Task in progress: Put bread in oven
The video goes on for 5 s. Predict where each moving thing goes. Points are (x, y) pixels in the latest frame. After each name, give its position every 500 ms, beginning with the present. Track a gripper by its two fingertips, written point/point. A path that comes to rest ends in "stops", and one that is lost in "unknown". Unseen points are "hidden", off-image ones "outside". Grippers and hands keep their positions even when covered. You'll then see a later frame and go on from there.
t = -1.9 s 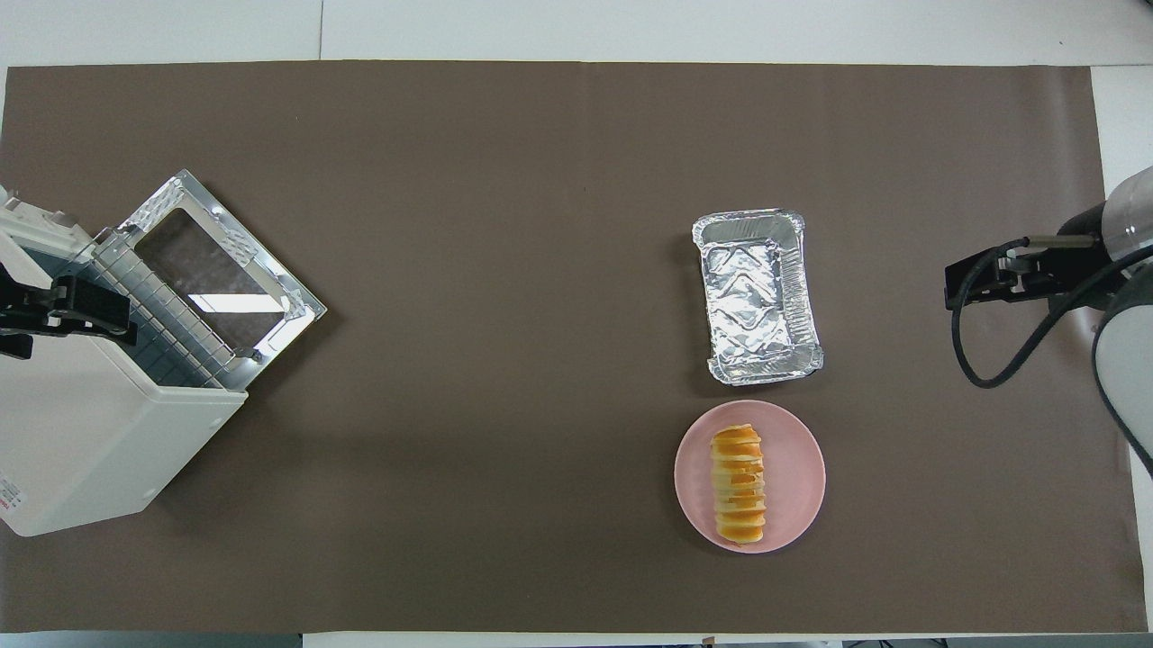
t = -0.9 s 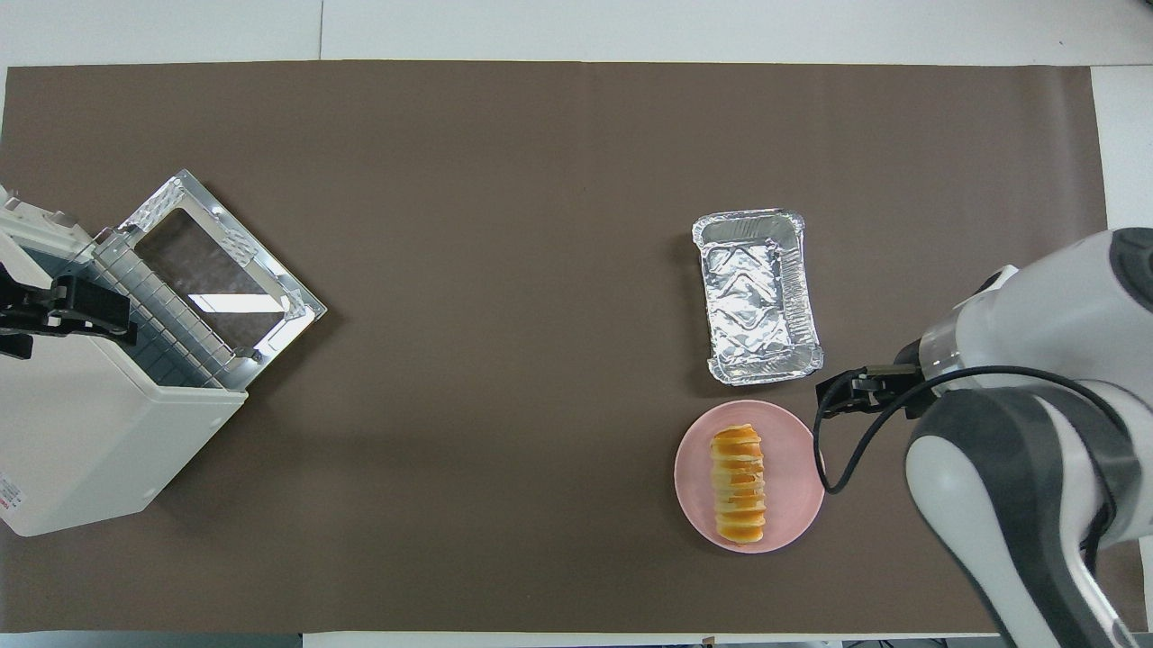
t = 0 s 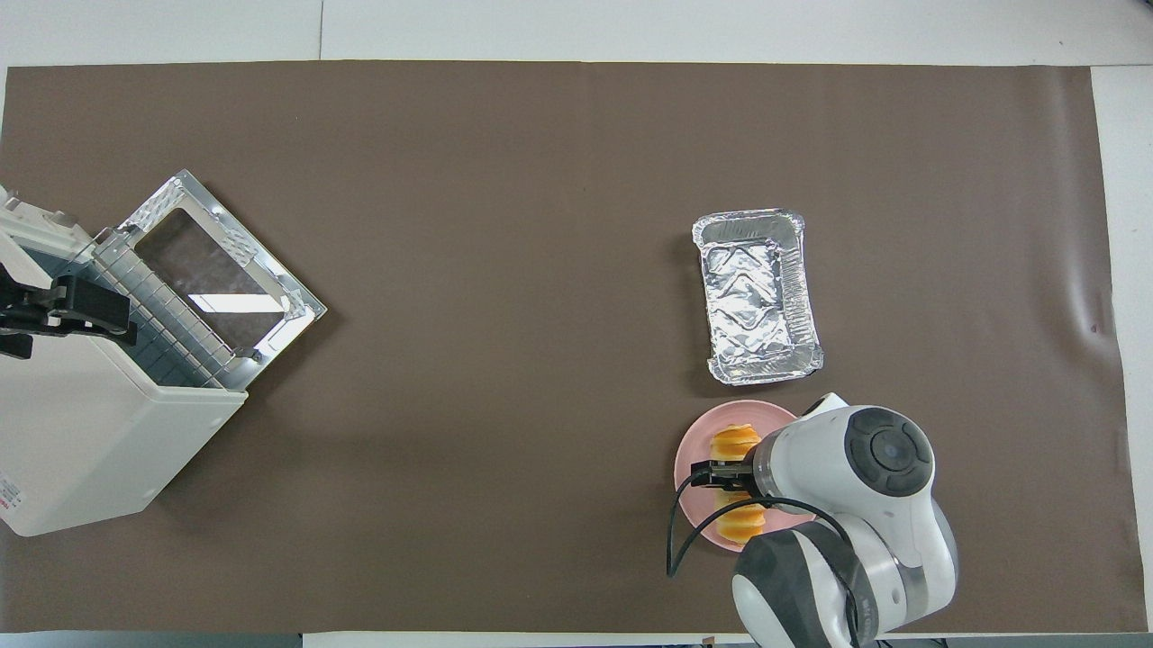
golden bread loaf: (739, 482) (739, 482) (739, 477) (780, 373) (755, 295) (747, 304) (741, 304) (734, 304) (731, 304) (728, 291) (683, 269)
aluminium foil tray: (757, 297) (757, 297) (757, 297) (757, 297) (757, 297) (757, 297) (756, 297) (754, 297) (753, 297) (747, 281) (700, 257)
robot's right gripper: (770, 482)/(706, 477) (751, 488)/(720, 486) (749, 470)/(738, 469) (798, 348)/(790, 347) (761, 299)/(754, 299) (754, 309)/(747, 309) (755, 307)/(736, 307) (826, 273)/(762, 279) (833, 302)/(782, 304) (803, 311)/(791, 311) (757, 268)/(756, 268)

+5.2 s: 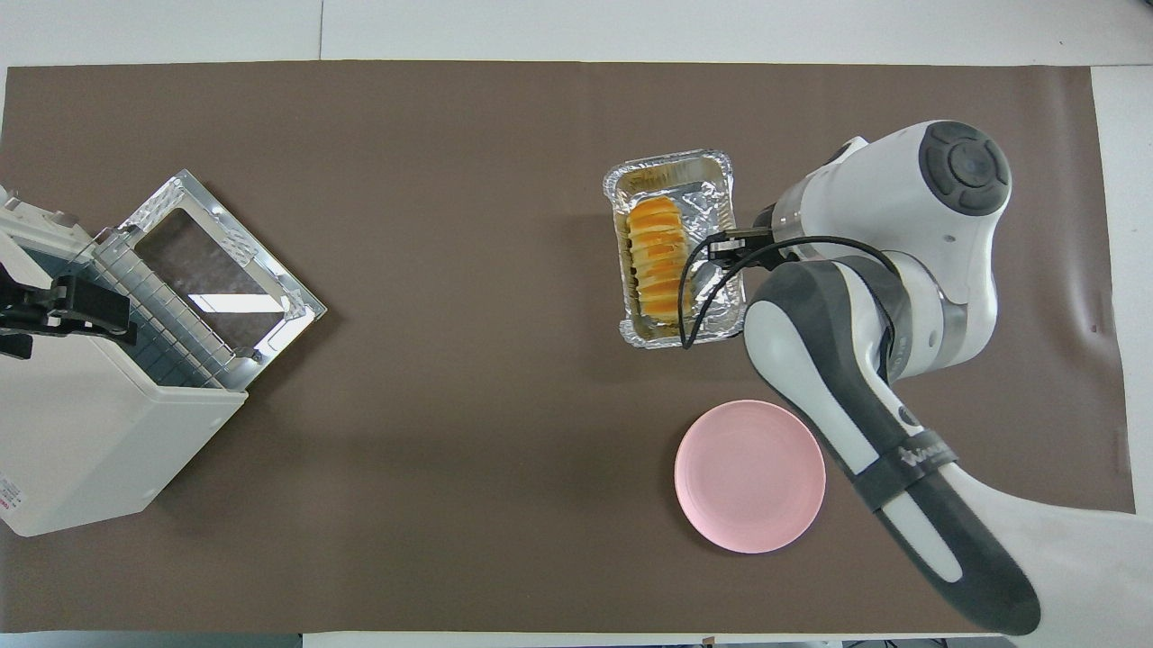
golden bread loaf: (659, 261) (481, 276) (459, 286) (466, 293) (467, 293) (467, 293) (467, 293) hidden hidden (371, 263) (261, 248)
aluminium foil tray: (676, 248) (490, 267) (468, 277) (477, 288) (477, 288) (477, 288) (477, 288) (477, 288) (473, 287) (396, 262) (262, 244)
robot's left gripper: (124, 333)/(25, 346) (124, 333)/(25, 346) (124, 333)/(25, 346) (127, 326)/(29, 338) (238, 264)/(147, 270) (449, 248)/(375, 256) (532, 281)/(465, 285) (553, 299)/(494, 302) (526, 303)/(521, 303) (468, 269)/(466, 269) (298, 214)/(297, 214)
robot's right gripper: (698, 262)/(697, 262) (543, 281)/(542, 281) (524, 294)/(522, 294) (543, 302)/(516, 300) (654, 277)/(578, 267) (912, 255)/(829, 261) (1006, 278)/(914, 288) (1026, 290)/(933, 298) (1042, 297)/(948, 304) (1060, 296)/(966, 300) (1061, 297)/(966, 301)

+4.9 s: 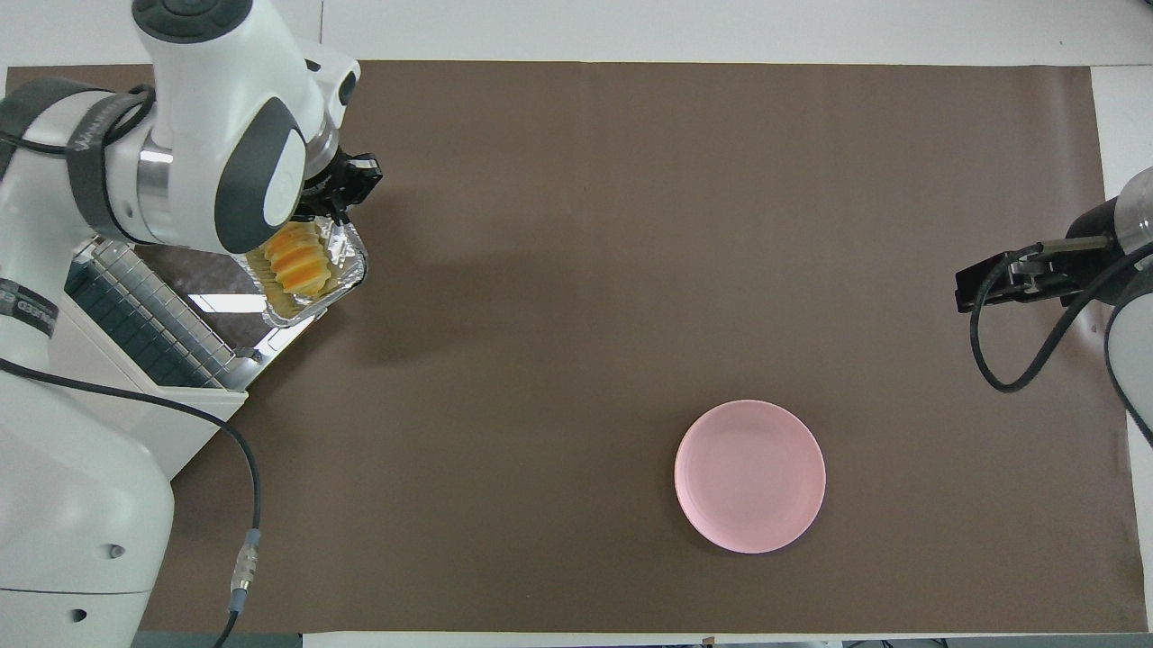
golden bread loaf: (285, 243) (172, 266) (138, 290) (125, 321) (122, 333) stops
aluminium foil tray: (286, 239) (170, 265) (135, 290) (118, 309) (117, 319) stops
robot's left gripper: (338, 213)/(337, 213) (221, 225)/(220, 226) (185, 259)/(184, 260) (170, 289)/(168, 290) (161, 305)/(160, 305) (164, 303)/(163, 303) (183, 287)/(139, 311) (186, 247)/(110, 279) (145, 245)/(54, 267) (106, 305)/(5, 320) (106, 355)/(8, 365)

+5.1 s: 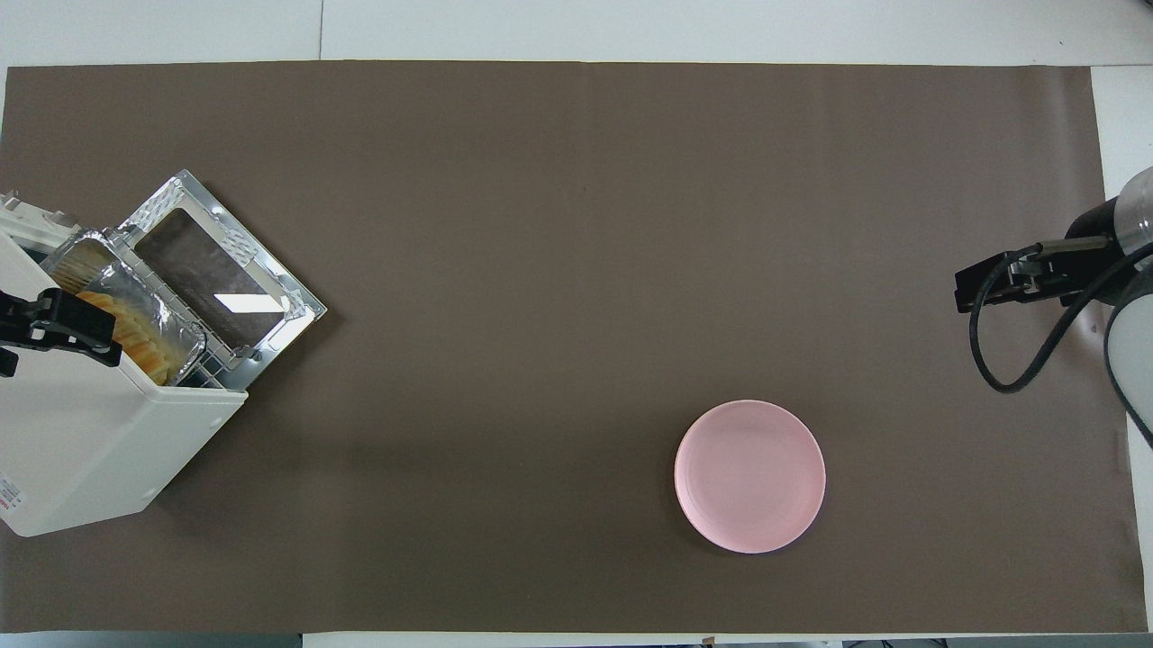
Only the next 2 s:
robot's left gripper: (100, 354)/(2, 365) (98, 330)/outside (112, 323)/(14, 328) (129, 299)/(30, 300) (133, 277)/(34, 277)

